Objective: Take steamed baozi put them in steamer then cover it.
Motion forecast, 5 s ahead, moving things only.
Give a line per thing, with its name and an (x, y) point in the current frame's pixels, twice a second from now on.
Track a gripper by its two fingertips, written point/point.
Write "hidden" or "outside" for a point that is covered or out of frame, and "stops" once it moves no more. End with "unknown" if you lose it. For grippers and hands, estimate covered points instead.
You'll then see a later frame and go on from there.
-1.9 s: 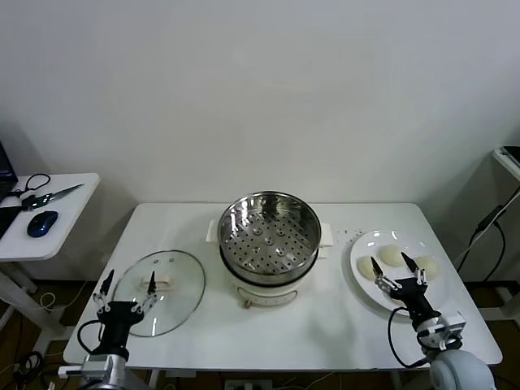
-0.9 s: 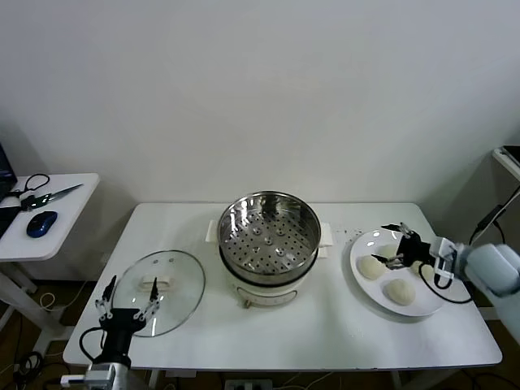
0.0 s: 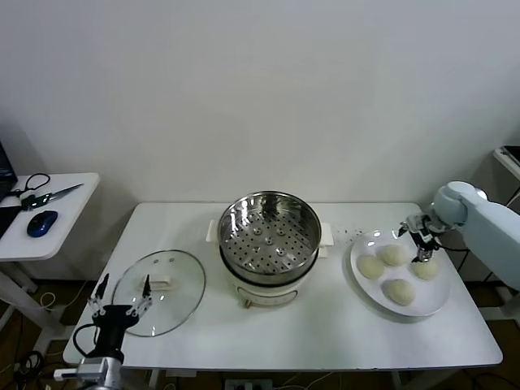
white baozi: (392, 255) (392, 255) (392, 255) (391, 246) (362, 234) (313, 220) (264, 206) (265, 216) (265, 220) stops
robot's left gripper: (108, 273)/(147, 274) (107, 274)/(146, 275) (105, 276)/(145, 277) (105, 278)/(144, 279) (105, 280)/(145, 281) (104, 283)/(144, 284) (101, 285)/(141, 286) (102, 285)/(142, 286) (101, 283)/(141, 283) (102, 279)/(143, 280) (99, 283)/(141, 282)
robot's right gripper: (402, 239)/(414, 265) (395, 244)/(407, 268) (392, 248)/(402, 270) (390, 240)/(401, 260) (347, 192)/(364, 209) (271, 186)/(295, 192) (255, 211)/(279, 210) (253, 222)/(280, 219) (259, 204)/(289, 208) (319, 195)/(334, 221) (361, 236)/(367, 262)

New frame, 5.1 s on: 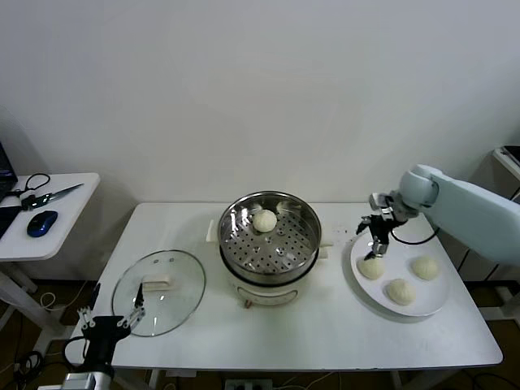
white baozi: (370, 266) (370, 266) (370, 266) (365, 241) (343, 204) (284, 186) (249, 217) (247, 228) (245, 239) (244, 244) (244, 244)
robot's right gripper: (365, 242)/(371, 268) (370, 255)/(375, 280) (372, 259)/(375, 280) (371, 244)/(373, 264) (338, 180)/(340, 202) (272, 181)/(275, 204) (247, 218)/(251, 241) (244, 232)/(248, 259) (265, 213)/(272, 240) (343, 215)/(352, 243) (388, 256)/(398, 285)

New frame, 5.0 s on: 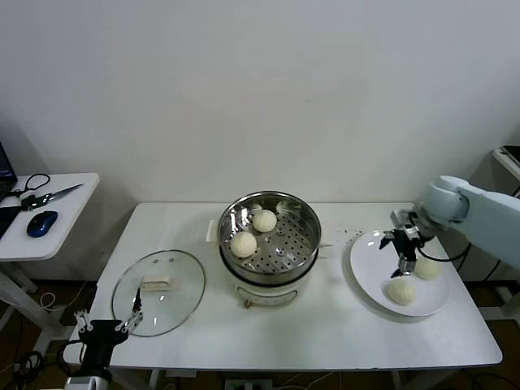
white baozi: (401, 292) (401, 292) (401, 292) (392, 276) (364, 215) (306, 209) (277, 248) (275, 259) stops
robot's left gripper: (96, 286)/(139, 287) (94, 289)/(137, 290) (94, 292)/(136, 293) (94, 293)/(136, 294) (98, 295)/(140, 296) (102, 296)/(143, 296) (99, 294)/(141, 295) (98, 295)/(140, 296) (99, 293)/(141, 294) (105, 296)/(146, 297) (106, 293)/(147, 295)
robot's right gripper: (388, 256)/(398, 285) (400, 277)/(411, 306) (401, 282)/(410, 306) (394, 268)/(405, 289) (354, 201)/(377, 214) (284, 207)/(310, 208) (263, 254)/(288, 249) (260, 263)/(291, 256) (283, 221)/(315, 224) (359, 208)/(380, 233) (413, 238)/(427, 265)

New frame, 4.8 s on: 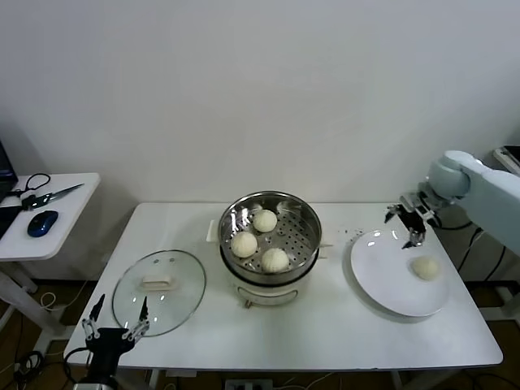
white baozi: (425, 267) (425, 267) (425, 267) (424, 267) (407, 242) (348, 208) (301, 201) (290, 223) (292, 234) stops
robot's left gripper: (104, 294)/(146, 295) (105, 296)/(146, 298) (105, 299)/(145, 301) (105, 299)/(146, 301) (105, 299)/(146, 301) (114, 297)/(155, 300) (117, 290)/(157, 294) (116, 284)/(156, 288) (118, 281)/(158, 285) stops
robot's right gripper: (394, 228)/(409, 254) (429, 248)/(441, 275) (426, 257)/(437, 283) (426, 261)/(434, 282) (410, 239)/(416, 259) (344, 181)/(349, 202) (295, 194)/(300, 215) (295, 219)/(300, 239) (293, 219)/(300, 244) (291, 196)/(296, 224) (294, 163)/(284, 191)

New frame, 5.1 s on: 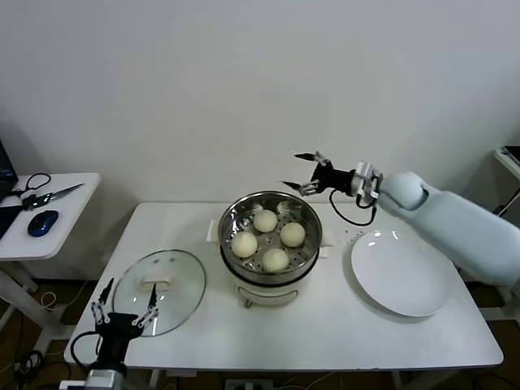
glass lid with white handle: (158, 292) (158, 292) (158, 292) (158, 292) (158, 292) (161, 289) (156, 284) (147, 270) (137, 254) (182, 235) (238, 223)
robot's left gripper: (114, 277)/(155, 283) (108, 268)/(146, 281) (148, 271)/(161, 292) (157, 272)/(160, 293) (156, 260)/(157, 280) (157, 253)/(159, 269) (156, 258)/(157, 263) (137, 249)/(138, 251) (123, 227)/(124, 229) (175, 203)/(176, 205) (234, 192)/(234, 194)
robot's right gripper: (300, 157)/(286, 184) (351, 173)/(325, 188) (393, 218)/(362, 228) (412, 235)/(379, 244) (423, 238)/(388, 248) (429, 241)/(394, 250) (431, 239)/(396, 248) (430, 233)/(396, 243) (425, 230)/(392, 240) (420, 227)/(387, 238) (423, 230)/(390, 241)

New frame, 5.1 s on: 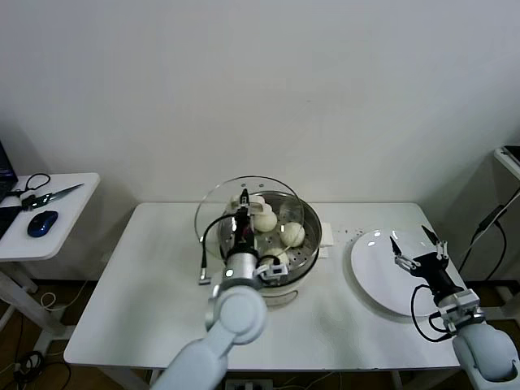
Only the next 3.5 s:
glass lid with white handle: (249, 221) (257, 225) (265, 229) (270, 232) stops
robot's left gripper: (242, 190)/(243, 192) (269, 193)/(269, 195) (267, 201)/(267, 203) (267, 202)/(267, 204) (266, 205)/(266, 207) (271, 202)/(272, 215) (258, 200)/(263, 224) (208, 204)/(219, 227)

